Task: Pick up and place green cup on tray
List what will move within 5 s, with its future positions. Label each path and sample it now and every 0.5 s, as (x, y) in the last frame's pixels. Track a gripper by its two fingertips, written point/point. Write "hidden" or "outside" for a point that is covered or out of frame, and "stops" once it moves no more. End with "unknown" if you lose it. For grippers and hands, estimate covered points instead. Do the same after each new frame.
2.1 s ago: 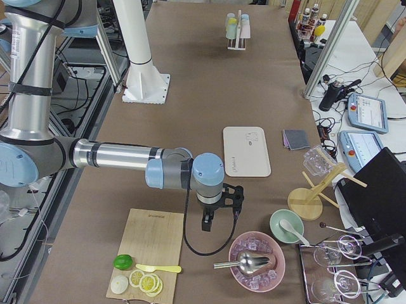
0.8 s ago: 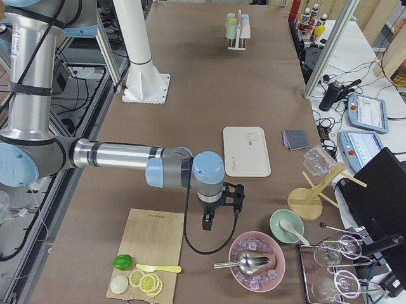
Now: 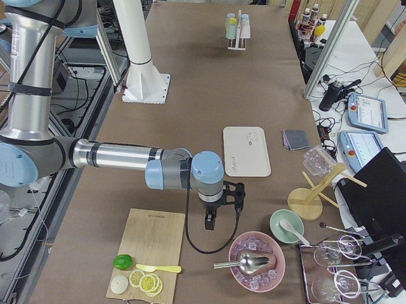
robot's left gripper: outside outside outside outside outside (229, 4)/(218, 9) (227, 7)/(217, 12) (222, 10)/(214, 15) (217, 16)/(211, 18) (215, 19)/(210, 19) (212, 24)/(208, 22)
robot's right gripper: (215, 202)/(212, 225) (217, 207)/(216, 231) (242, 179)/(241, 199) (254, 162)/(255, 179) (251, 167)/(252, 183) (250, 170)/(251, 182) (249, 170)/(250, 182) (248, 170)/(249, 181) (248, 171)/(249, 181) (248, 172)/(248, 181) (248, 176)/(248, 176)

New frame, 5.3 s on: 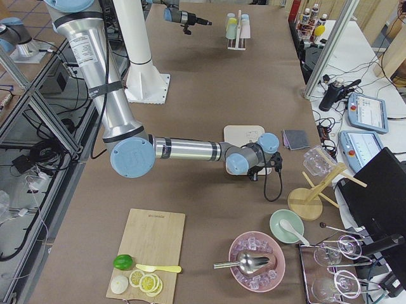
cream rectangular tray: (247, 150) (248, 138) (248, 125) (241, 103) (235, 83) (234, 86) (232, 89) stops
robot's left gripper: (212, 26)/(208, 24) (213, 31)/(210, 28) (217, 32)/(214, 29) (221, 33)/(217, 30) (223, 34)/(219, 30) (225, 32)/(222, 27) (228, 35)/(224, 30) stops
robot's right gripper: (249, 175)/(249, 175) (252, 163)/(252, 164) (250, 133)/(250, 133) (243, 107)/(243, 108) (236, 101)/(236, 101) (233, 104)/(233, 104) (233, 107)/(233, 107) (232, 108)/(232, 111) (240, 109)/(240, 121) (255, 130)/(256, 146) (260, 161)/(265, 179)

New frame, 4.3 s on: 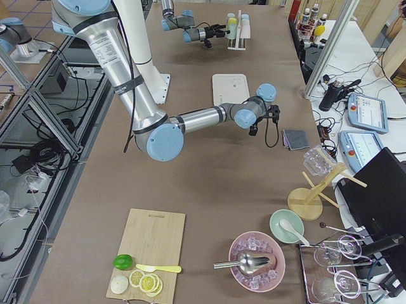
robot's right gripper: (250, 120)/(250, 135) (260, 150)/(263, 167) (255, 185)/(261, 205) (234, 209)/(235, 234) (230, 213)/(230, 238) (227, 204)/(228, 227) (221, 198)/(222, 221) (220, 196)/(222, 218) (215, 202)/(216, 225) stops

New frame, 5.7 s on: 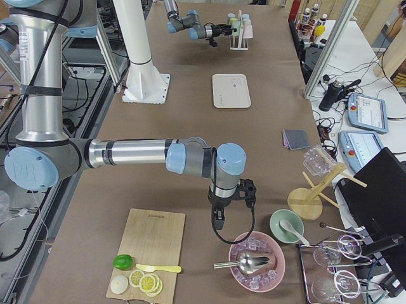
green cup: (235, 28) (236, 25) (237, 22) (238, 18) (237, 12) (235, 10) (231, 21) (228, 34) (226, 49) (224, 63) (229, 68)
robot's left gripper: (237, 31)/(233, 28) (238, 28)/(235, 25) (238, 25)/(235, 22) (238, 20)/(235, 17) (237, 14)/(234, 13) (236, 10)/(234, 11) (231, 21)/(230, 24) (226, 36)/(223, 43) (223, 47)/(218, 56) (226, 61)/(221, 69) (232, 70)/(225, 78)

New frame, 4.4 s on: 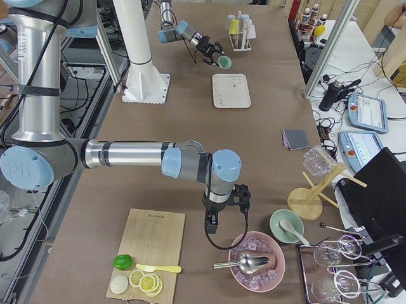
green cup: (224, 62) (228, 67) (233, 73) (235, 76) (234, 78) (234, 79) (234, 79) (236, 79) (235, 80) (234, 81) (232, 82)
robot's left gripper: (225, 59)/(220, 67) (231, 70)/(225, 77) (236, 74)/(229, 81) (237, 76)/(230, 81) (235, 79)/(229, 82) (235, 80)/(229, 83) (237, 80)/(231, 84) (239, 78)/(233, 83) (238, 79)/(233, 84) (237, 80)/(231, 84) (237, 78)/(229, 84)

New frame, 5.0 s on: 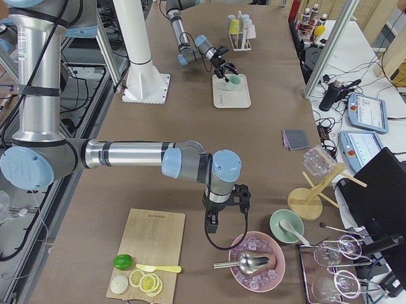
robot's left gripper: (237, 78)/(229, 84) (237, 76)/(228, 81) (239, 73)/(230, 78) (245, 69)/(235, 76) (246, 61)/(236, 68) (246, 50)/(237, 57) (247, 39)/(241, 46) (256, 14)/(250, 22) outside/(250, 8) outside/(243, 2) outside/(236, 0)

